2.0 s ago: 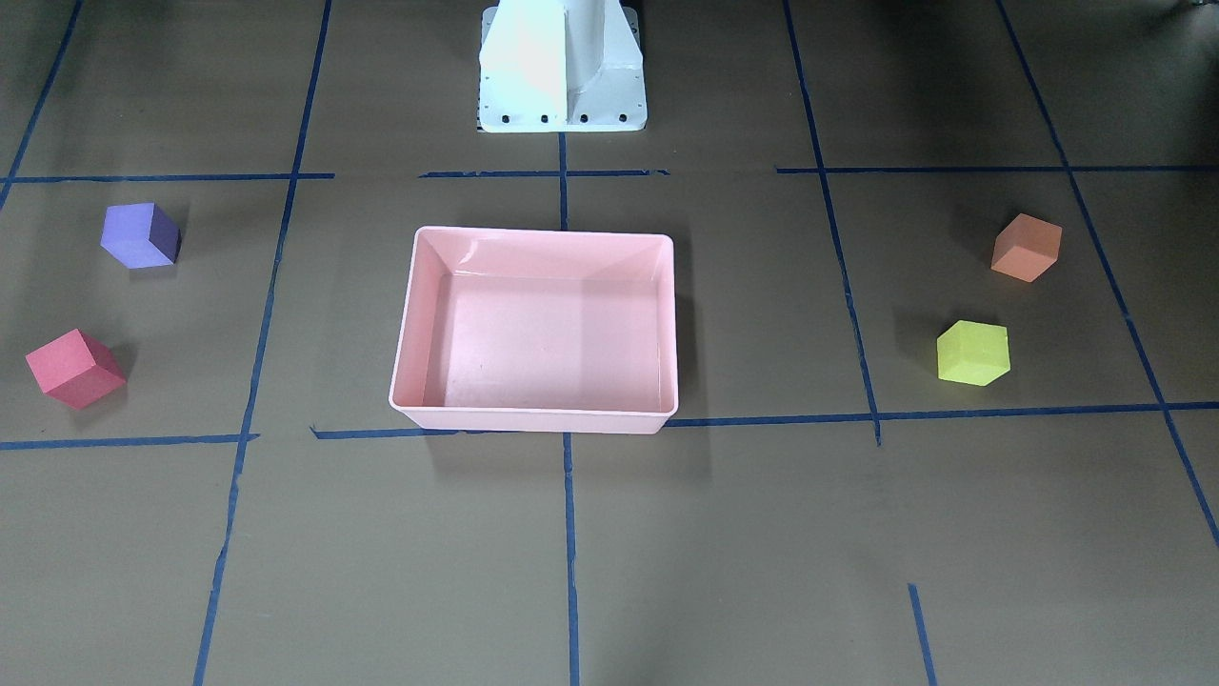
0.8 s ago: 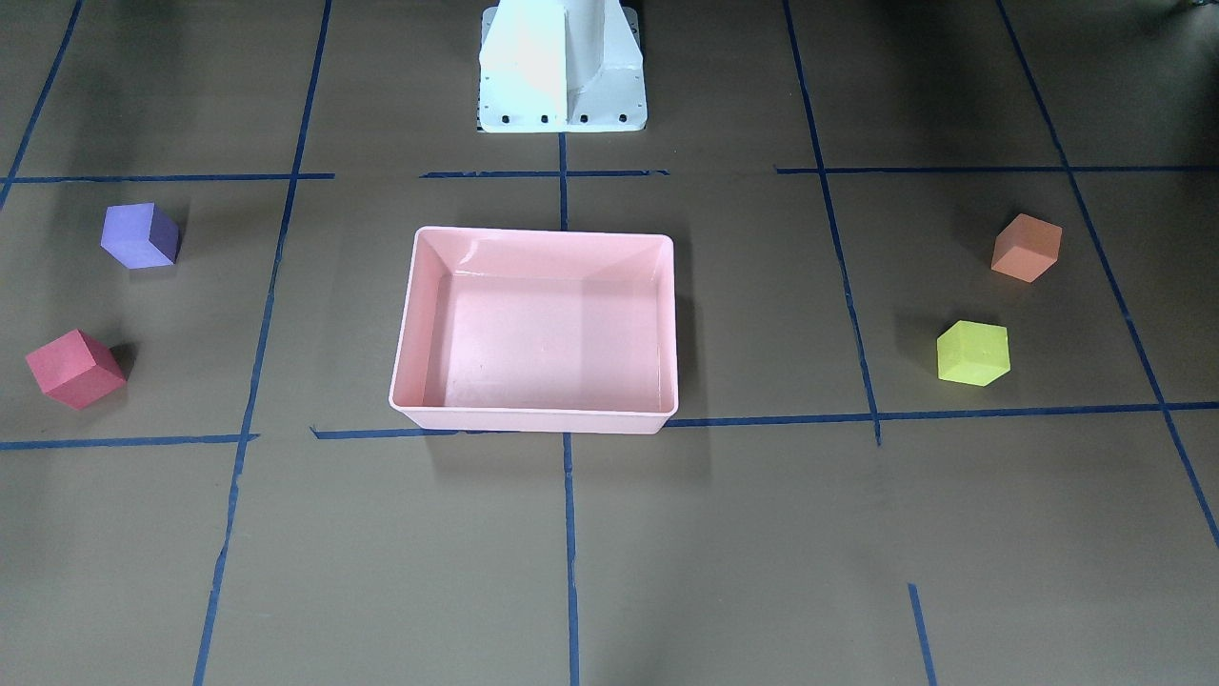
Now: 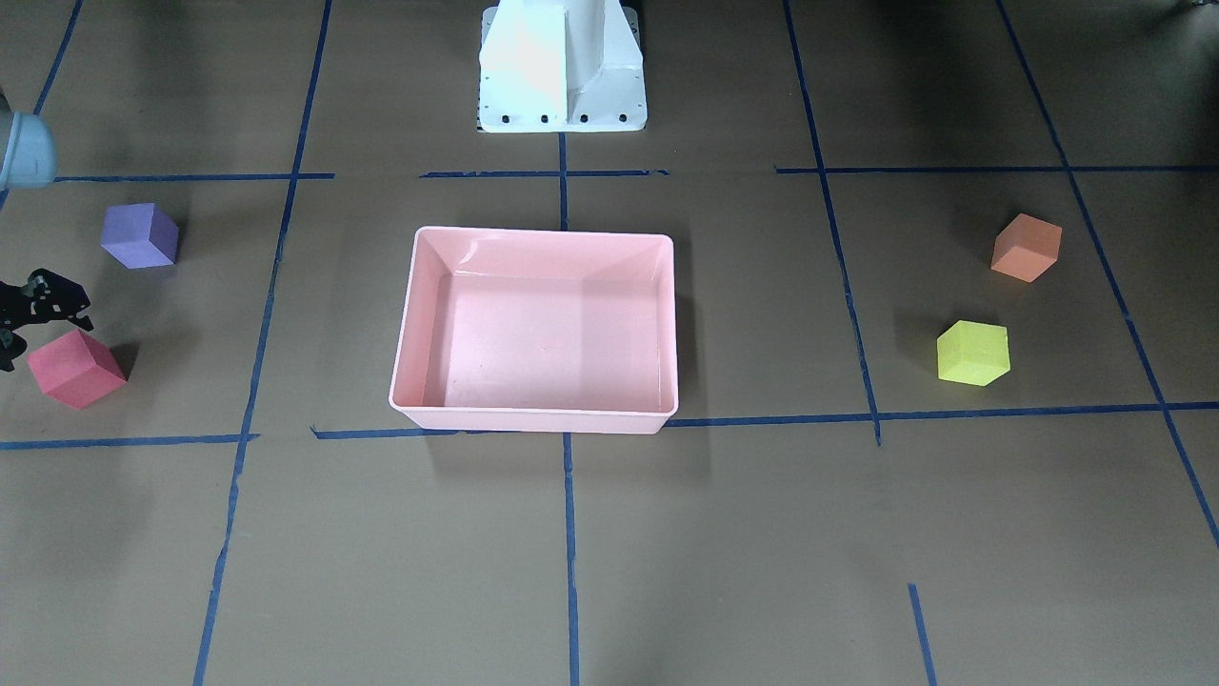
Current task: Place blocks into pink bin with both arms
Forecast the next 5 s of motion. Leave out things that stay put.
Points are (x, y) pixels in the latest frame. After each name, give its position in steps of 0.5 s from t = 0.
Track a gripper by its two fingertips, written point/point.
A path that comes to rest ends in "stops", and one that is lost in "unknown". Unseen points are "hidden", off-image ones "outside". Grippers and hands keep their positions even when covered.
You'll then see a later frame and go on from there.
red block: (76, 368) (76, 368) (94, 370) (151, 378) (208, 387) (325, 366) (432, 357) (540, 347) stops
robot's left gripper: outside outside outside outside outside outside outside outside outside/(1166, 272) (1103, 321)/(1035, 294) (1023, 352)/(959, 333)
robot's right gripper: (87, 325)/(15, 362) (103, 337)/(33, 374) (108, 352)/(60, 378) (135, 357)/(86, 382) (246, 369)/(194, 383) (417, 333)/(364, 330) (533, 287)/(483, 280) (543, 279)/(470, 269) (426, 310)/(343, 310) (170, 346)/(74, 367) outside

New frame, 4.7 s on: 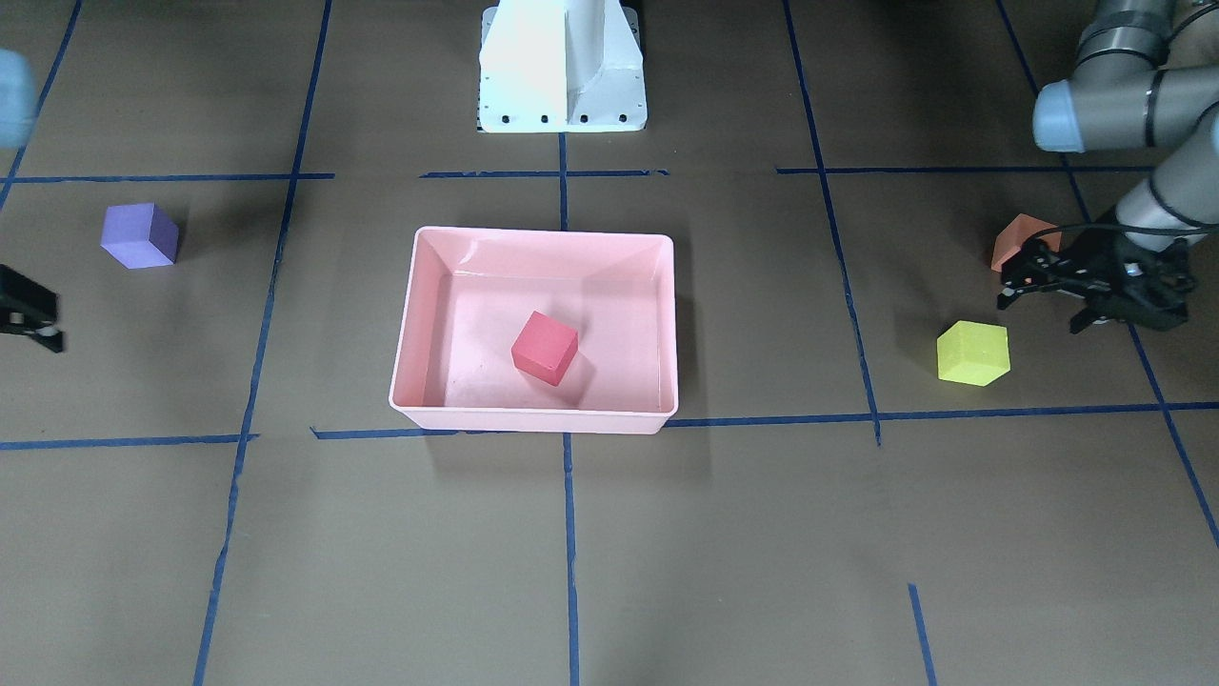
yellow block: (973, 353) (964, 353) (956, 353) (947, 353) (836, 338) (722, 324) (668, 317) (650, 316) (636, 314) stops
robot's left gripper: (1064, 331)/(997, 309) (1004, 357)/(941, 339) (981, 356)/(920, 339) (954, 358)/(915, 346) (918, 374)/(876, 363) (773, 338)/(726, 336) (642, 296)/(592, 297) (652, 288)/(577, 291) stops
robot's right gripper: (62, 343)/outside outside outside outside outside outside outside (26, 246)/outside (109, 244)/(37, 256) (140, 242)/(70, 249) (149, 234)/(80, 242)

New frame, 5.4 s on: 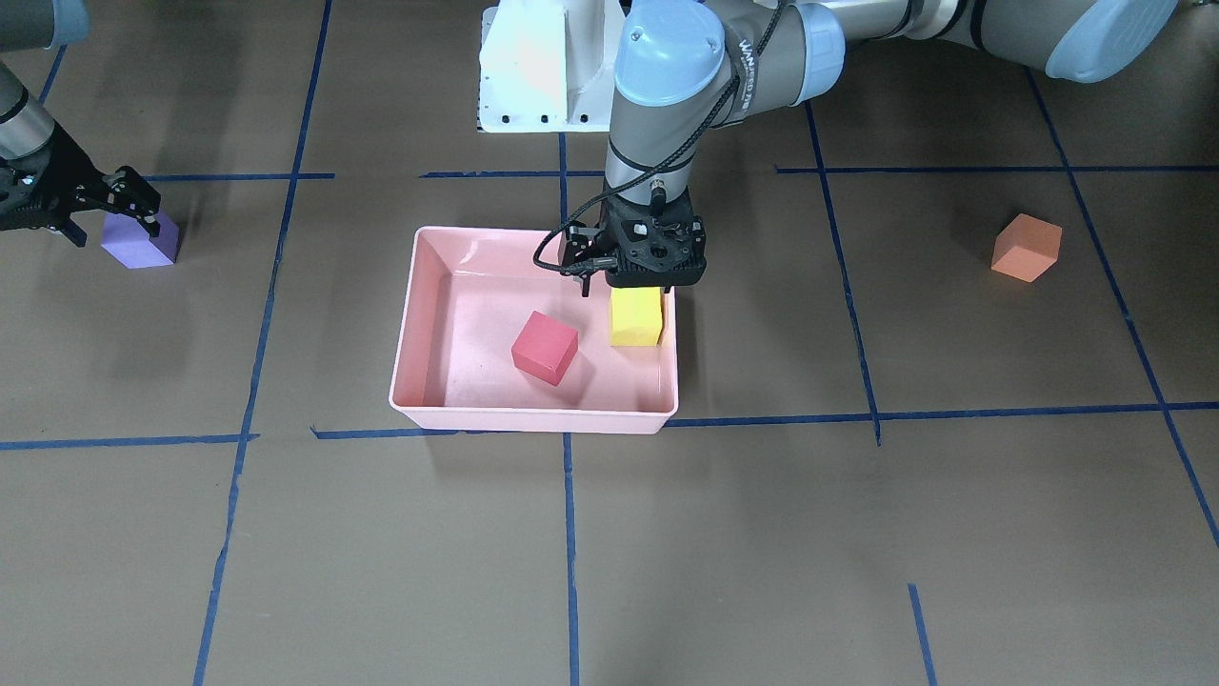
purple block: (141, 234) (144, 234) (147, 233) (163, 232) (186, 231) (306, 220) (402, 239) (435, 332) (448, 368) stops
robot's left gripper: (656, 289)/(582, 292) (655, 289)/(582, 291) (673, 291)/(601, 290) (751, 293)/(680, 278) (876, 288)/(806, 260) (986, 279)/(916, 246) (1044, 256)/(979, 221) (1070, 255)/(1010, 222) (1078, 261)/(1018, 234) (1076, 259)/(1017, 236) (1064, 253)/(1008, 229)
robot's right gripper: (155, 232)/(86, 241) (164, 226)/(98, 236) (167, 228)/(123, 235) (185, 221)/(141, 230) (215, 221)/(169, 230) (327, 202)/(274, 203) (446, 209)/(395, 203) (456, 211)/(380, 203) (411, 214)/(331, 211) (403, 214)/(323, 212) (401, 214)/(321, 212)

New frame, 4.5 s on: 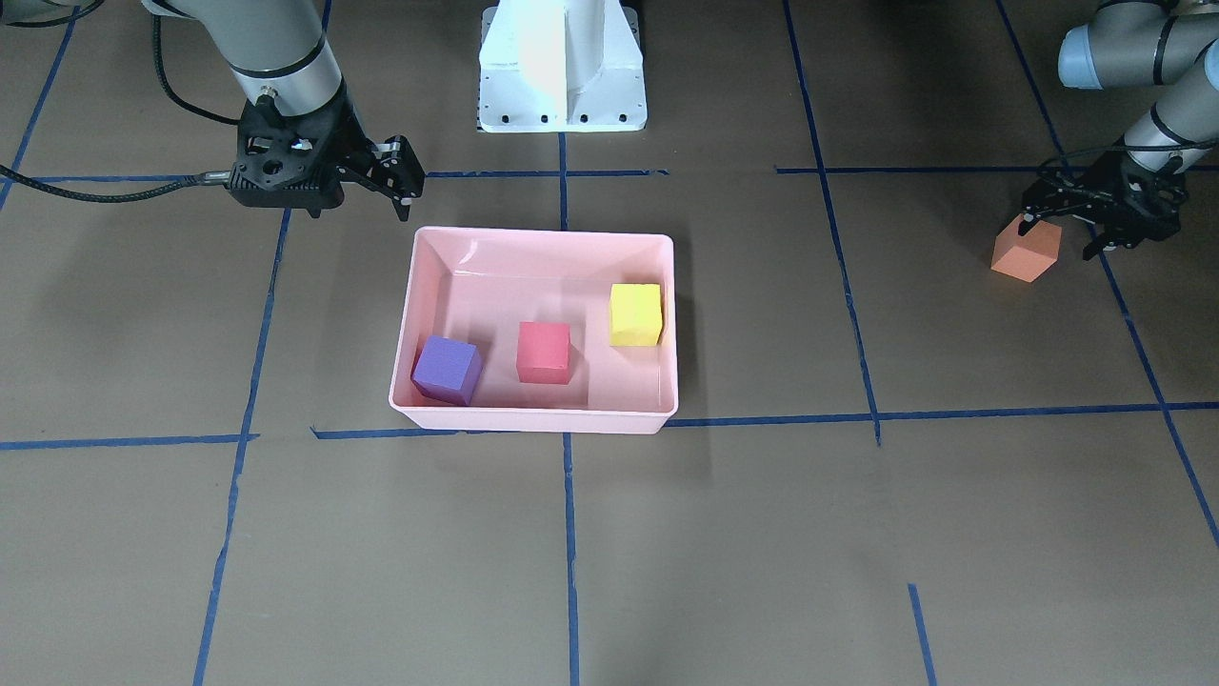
orange block: (1027, 248) (1024, 248) (1022, 248) (1019, 248) (998, 256) (966, 271) (819, 275) (669, 277) (559, 281) stops
robot's left gripper: (1076, 259)/(1016, 236) (1064, 253)/(1007, 229) (1054, 258)/(1000, 234) (1032, 264)/(979, 240) (1002, 263)/(970, 247) (970, 287)/(936, 271) (860, 302)/(819, 291) (657, 283)/(612, 278) (579, 276)/(515, 274) (606, 276)/(531, 270) (747, 320)/(674, 304)
robot's right gripper: (403, 214)/(323, 212) (401, 214)/(321, 212) (395, 217)/(315, 213) (392, 218)/(312, 214) (387, 216)/(306, 214) (324, 227)/(239, 233) (179, 235)/(87, 253) outside outside outside outside

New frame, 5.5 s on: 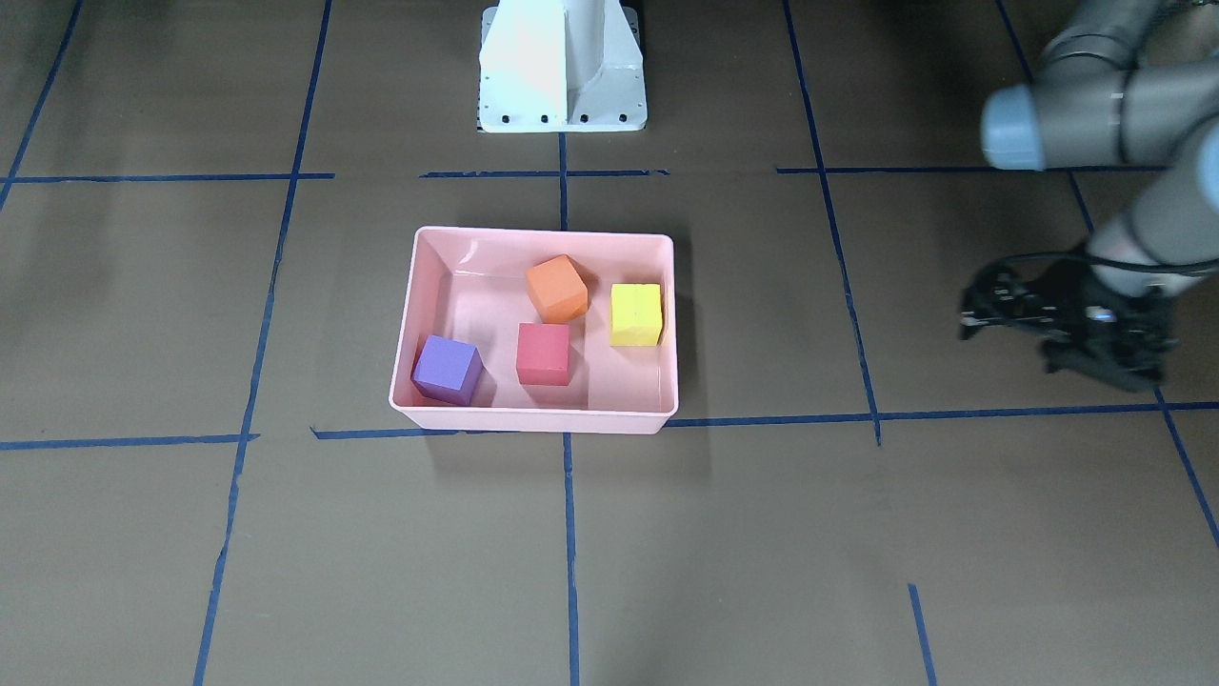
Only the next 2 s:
robot's left gripper: (1033, 368)/(957, 337) outside/(1172, 276) outside outside outside

